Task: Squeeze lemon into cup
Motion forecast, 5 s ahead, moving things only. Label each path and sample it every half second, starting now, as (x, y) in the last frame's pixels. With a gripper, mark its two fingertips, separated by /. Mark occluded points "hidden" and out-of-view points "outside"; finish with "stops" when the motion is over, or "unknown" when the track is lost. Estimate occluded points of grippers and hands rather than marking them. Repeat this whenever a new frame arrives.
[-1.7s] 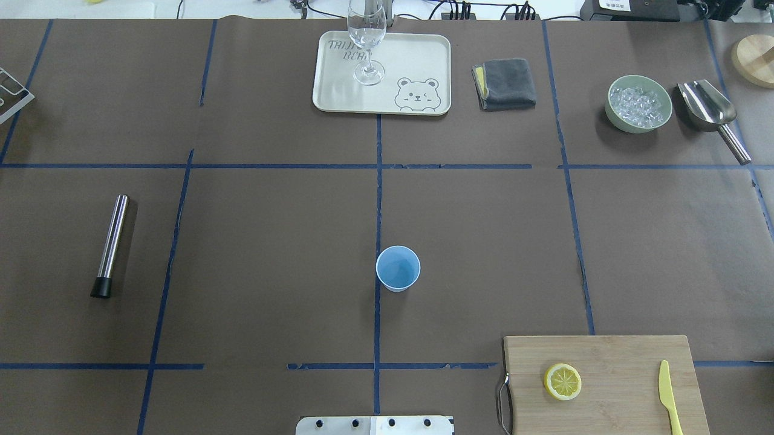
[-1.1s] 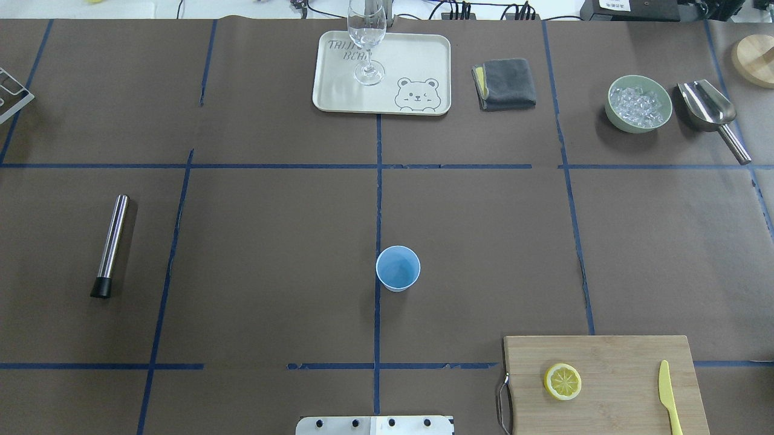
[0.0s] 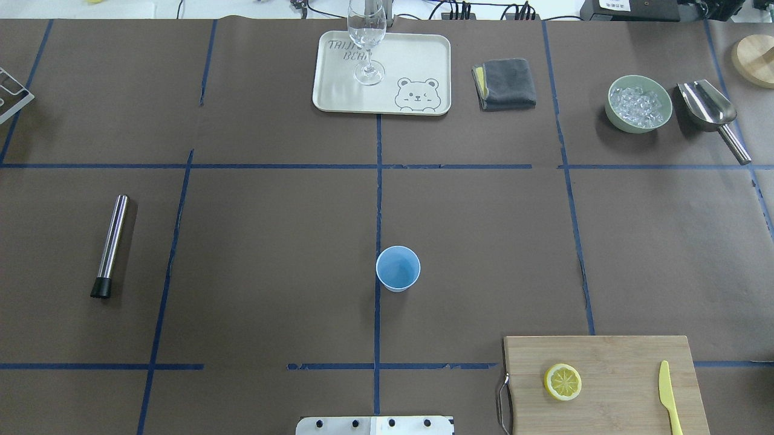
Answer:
robot's left gripper: outside outside/(32, 142) outside/(46, 151) stops
robot's right gripper: outside (706, 165)/(751, 172) (619, 219)/(667, 228) (548, 308)/(599, 314) (532, 358)/(582, 361) (534, 378)/(585, 381) (541, 384)/(592, 386) (539, 386)/(590, 388) (543, 386)/(582, 387) stops

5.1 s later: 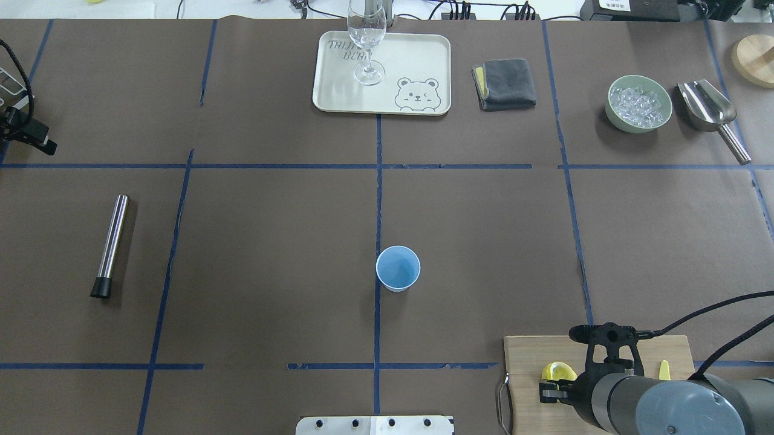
lemon slice: (559, 378) (567, 352) (571, 325) (470, 272) (412, 247) hidden hidden hidden (398, 273) stops
robot's left gripper: (3, 147)/(51, 150) (3, 147)/(51, 150) (3, 147)/(51, 150) (4, 148)/(51, 151) (5, 149)/(51, 152) (5, 150)/(51, 152) (5, 150)/(51, 152) (4, 150)/(50, 153) (14, 152)/(59, 155) (70, 190)/(114, 190) (90, 219)/(134, 219)
robot's right gripper: (545, 385)/(574, 387) (554, 374)/(576, 376) (559, 329)/(584, 335) (453, 266)/(478, 273) (397, 238)/(421, 245) (395, 247)/(419, 253) (390, 264)/(417, 271) (377, 257)/(426, 270) (395, 240)/(448, 254) (484, 203)/(541, 210) (559, 173)/(617, 177)

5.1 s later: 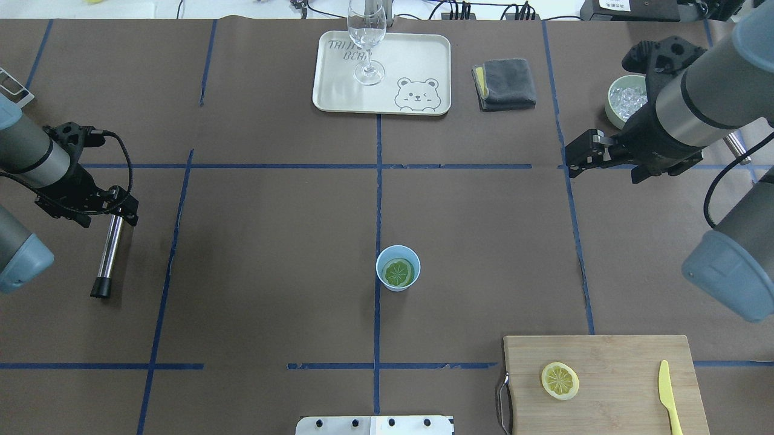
steel muddler with black tip: (111, 247) (111, 247) (113, 239) (118, 217) (122, 195) (166, 171) (240, 148) (294, 127) (344, 149) (372, 197) (391, 219)
robot's left gripper: (89, 222)/(133, 221) (91, 224)/(132, 223) (97, 225)/(131, 225) (110, 227)/(123, 226) (120, 195)/(133, 196) (152, 136)/(167, 140) (234, 125)/(249, 129) (286, 105)/(302, 109) (336, 123)/(351, 128) (363, 175)/(379, 183) (383, 197)/(398, 204)
robot's right gripper: (571, 173)/(629, 178) (595, 176)/(651, 181) (599, 173)/(655, 178) (602, 170)/(658, 176) (610, 166)/(667, 173) (625, 162)/(681, 171) (672, 155)/(728, 163) (772, 160)/outside outside outside outside

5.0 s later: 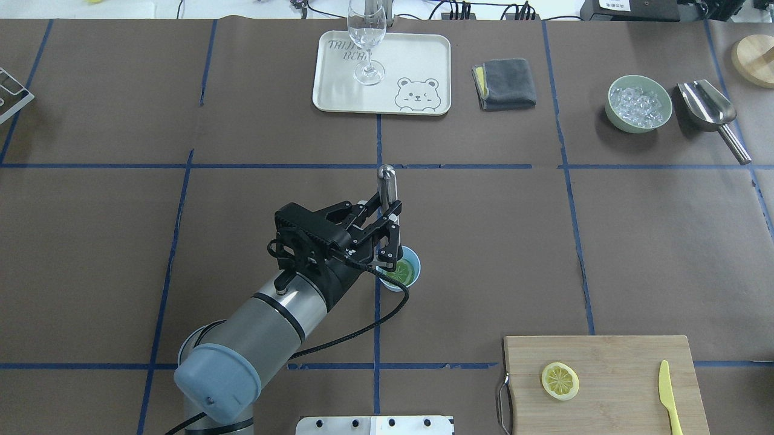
steel muddler with black tip: (391, 219) (397, 221) (399, 227) (400, 233) (398, 235) (374, 206) (350, 178) (297, 187) (224, 219) (159, 248) (140, 247)
robot's left gripper: (383, 197)/(398, 204) (390, 201)/(405, 208) (391, 214)/(405, 221) (390, 220)/(404, 228) (394, 218)/(408, 226) (396, 189)/(411, 198) (360, 146)/(375, 156) (273, 166)/(285, 175) (193, 213)/(204, 219) (131, 225)/(142, 224) (100, 240)/(113, 241)

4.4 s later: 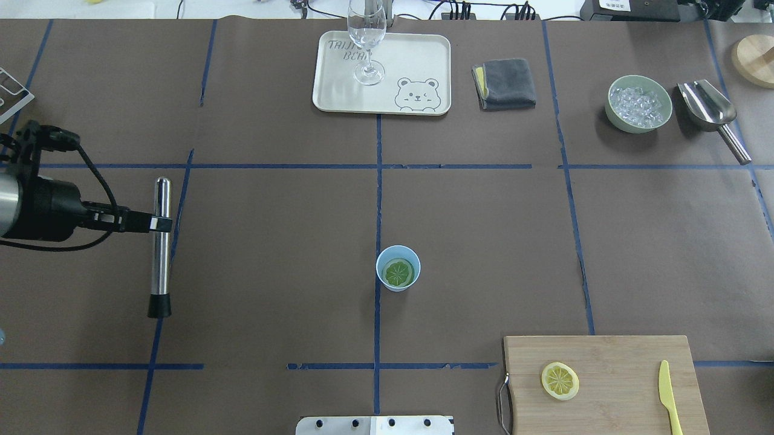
steel muddler with black tip: (161, 248) (142, 247) (123, 247) (104, 247) (111, 242) (114, 246) (116, 252) stops
robot's left gripper: (135, 224)/(146, 224) (105, 239)/(117, 239) (80, 239)/(94, 241) (96, 228)/(110, 228) (108, 221)/(122, 221) (109, 227)/(123, 226) (101, 230)/(133, 230) (95, 207)/(142, 207) (47, 144)/(96, 147) outside outside

